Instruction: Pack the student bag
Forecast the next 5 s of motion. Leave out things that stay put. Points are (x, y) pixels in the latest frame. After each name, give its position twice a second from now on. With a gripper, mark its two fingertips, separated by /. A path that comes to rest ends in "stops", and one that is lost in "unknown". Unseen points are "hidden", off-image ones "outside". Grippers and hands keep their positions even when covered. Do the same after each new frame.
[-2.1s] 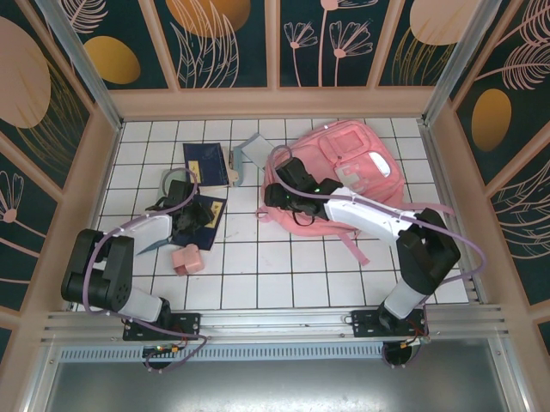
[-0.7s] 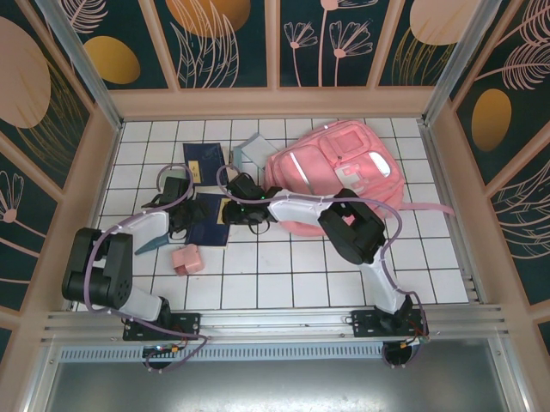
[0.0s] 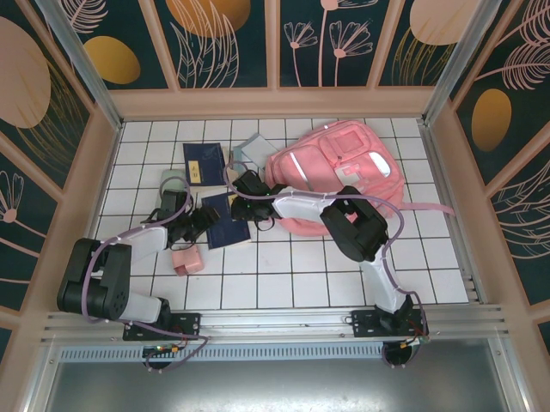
pink backpack: (333, 179) (333, 179) (333, 179) (333, 179) (333, 179) (333, 179) (331, 179) (327, 177) (321, 176) (316, 174) (316, 174)
navy notebook with yellow label: (226, 221) (226, 221) (230, 216) (231, 214) (229, 211) (229, 205) (231, 193) (255, 189) (286, 188) (316, 186) (322, 186)
robot's left gripper: (205, 227)/(216, 218) (205, 228)/(215, 220) (219, 219)/(225, 211) (219, 220)/(219, 219) (218, 214)/(218, 213) (218, 211)/(218, 211) (219, 201)/(220, 201) (234, 178)/(234, 177) (279, 170)/(279, 170) (313, 176)/(313, 175) (318, 185)/(319, 183)
robot's right gripper: (237, 213)/(247, 213) (240, 214)/(247, 214) (243, 211)/(249, 211) (243, 210)/(254, 210) (272, 180)/(288, 178) (288, 192)/(301, 188) (296, 181)/(297, 181) (304, 142)/(305, 142) (316, 136)/(317, 136) stops

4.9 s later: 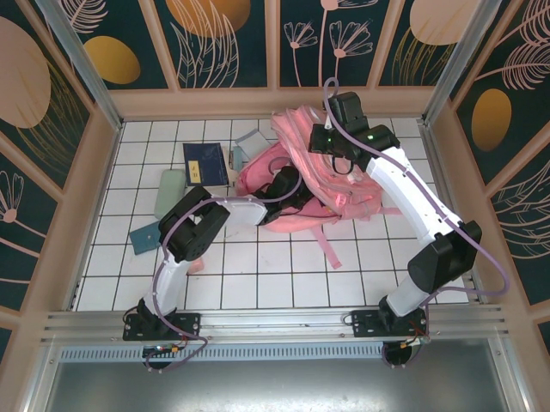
pink backpack: (316, 174) (316, 174) (321, 180) (323, 181) stops
navy notebook with yellow label: (205, 165) (205, 165) (205, 165) (205, 166) (205, 167) (207, 175) (214, 194) (220, 214) stops
robot's left gripper: (316, 185)/(317, 185) (309, 187)/(325, 174) (268, 184)/(285, 171) (222, 169)/(231, 162) (208, 164)/(208, 164) (211, 181)/(211, 181) (222, 213)/(222, 213) (203, 216)/(208, 211) (199, 221)/(202, 218) stops
robot's right gripper: (316, 138)/(317, 138) (316, 139)/(317, 139) (314, 157)/(314, 157) (299, 165)/(309, 167) (279, 173)/(297, 175) (258, 184)/(276, 185) (241, 194)/(258, 194) (231, 200)/(246, 200) (226, 200)/(240, 199) (225, 204)/(240, 202) (228, 207)/(243, 205)

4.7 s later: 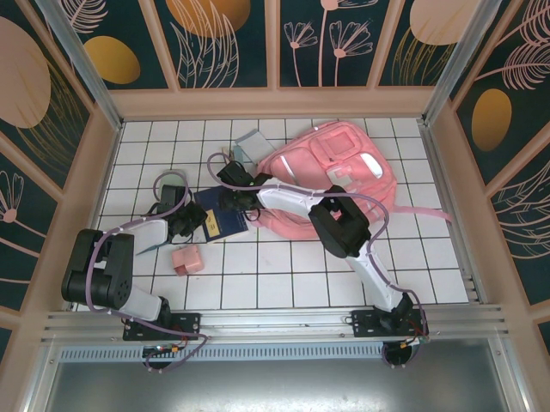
navy notebook with yellow label: (221, 214) (220, 213) (219, 213) (218, 212) (217, 212) (221, 199) (227, 177) (241, 167) (236, 159) (232, 154) (231, 162)
robot's left gripper: (200, 219)/(203, 216) (201, 219)/(203, 216) (199, 217)/(202, 214) (198, 216)/(201, 213) (199, 216)/(202, 214) (192, 220)/(201, 212) (196, 197)/(211, 182) (212, 177)/(220, 161) (217, 182)/(223, 168) (221, 165)/(220, 161) (219, 168)/(219, 167)
robot's right gripper: (227, 204)/(242, 203) (227, 208)/(241, 207) (230, 213)/(239, 214) (223, 208)/(232, 210) (219, 205)/(227, 208) (224, 208)/(225, 208) (241, 174)/(242, 174) (258, 164)/(258, 164) (252, 155)/(253, 156) (251, 152)/(251, 152) (267, 156)/(277, 159)

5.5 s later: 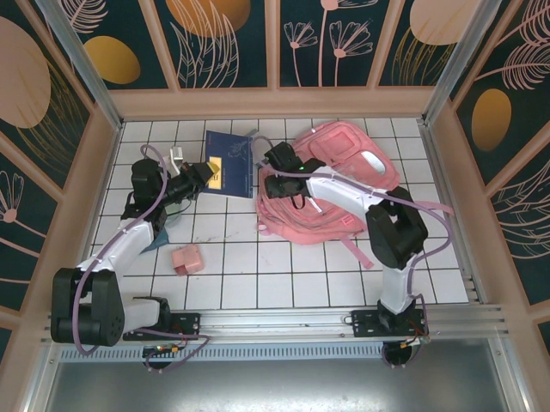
pink backpack: (329, 183) (329, 183) (321, 180) (316, 174) (316, 173) (315, 173) (321, 176) (327, 187) stops
navy notebook with yellow label: (228, 165) (228, 167) (225, 169) (261, 175) hidden hidden hidden hidden hidden hidden hidden
robot's left gripper: (216, 170)/(216, 169) (216, 172)/(216, 170) (214, 174)/(215, 173) (247, 181)/(248, 179) (301, 174)/(302, 173) (318, 181)/(327, 172) (293, 180)/(314, 169) (242, 172)/(264, 161) (217, 170)/(232, 164) (215, 161)/(226, 158) (221, 162)/(224, 161)
robot's right gripper: (273, 188)/(287, 185) (291, 194)/(292, 194) (289, 164)/(290, 164) (301, 139)/(301, 139) (304, 134)/(304, 135) (312, 132)/(313, 132) (317, 139)/(318, 139) (316, 163)/(317, 164) (314, 167)/(315, 167) stops

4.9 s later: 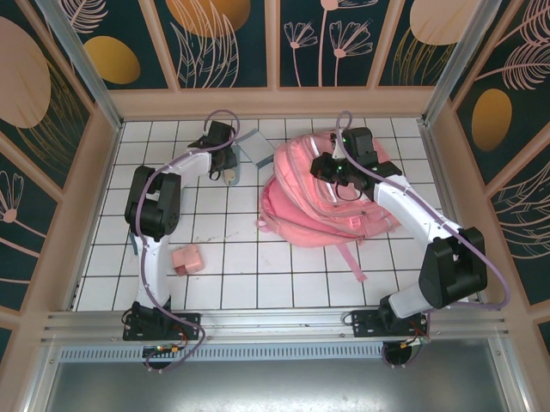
blue and cream pencil case: (230, 166) (230, 169) (237, 167) (293, 196) (306, 203) hidden hidden hidden hidden hidden hidden
grey-white calculator: (256, 148) (256, 148) (256, 148) (256, 148) (256, 148) (256, 148) (256, 148) (257, 149) (260, 150) (244, 161) (235, 181)
robot's left gripper: (220, 162)/(225, 161) (221, 166)/(222, 166) (227, 165)/(228, 164) (284, 191)/(286, 190) (298, 200)/(299, 200) (297, 197)/(309, 190) (277, 175)/(290, 168) (252, 152)/(259, 150) (252, 144)/(259, 140) (237, 152)/(240, 150) (217, 189)/(220, 186)
robot's right gripper: (311, 168)/(312, 168) (311, 165)/(312, 165) (316, 153)/(316, 153) (317, 148)/(318, 149) (317, 150)/(317, 151) (318, 150)/(318, 150) (316, 158)/(317, 158) (310, 171)/(311, 171) (303, 177)/(310, 180) (292, 170)/(304, 174) (263, 177)/(274, 179)

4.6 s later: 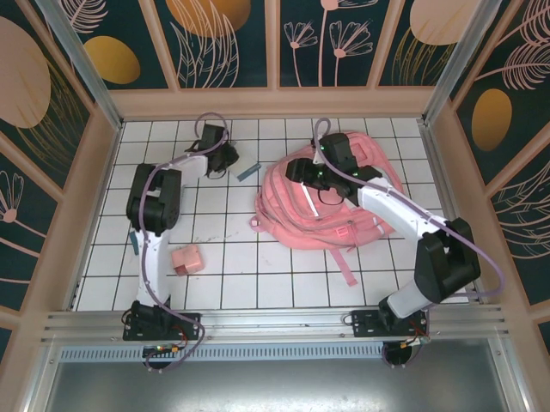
grey-white calculator: (241, 163) (233, 185) (227, 202) (224, 201) (226, 204) (227, 214) (229, 215) (233, 213) stops
robot's left gripper: (230, 158)/(232, 156) (218, 193)/(221, 189) (207, 182)/(214, 175) (202, 190)/(210, 184) (203, 206)/(210, 200) (202, 215)/(210, 209) (203, 215)/(211, 208) (211, 221)/(219, 214) stops
robot's right gripper: (288, 171)/(301, 175) (257, 179)/(269, 181) (235, 200)/(245, 202) (230, 208)/(242, 211) (233, 205)/(247, 210) (238, 201)/(253, 205) (239, 198)/(254, 200) (239, 182)/(254, 184) (237, 186)/(252, 187) (237, 194)/(251, 193) (238, 198)/(250, 198)

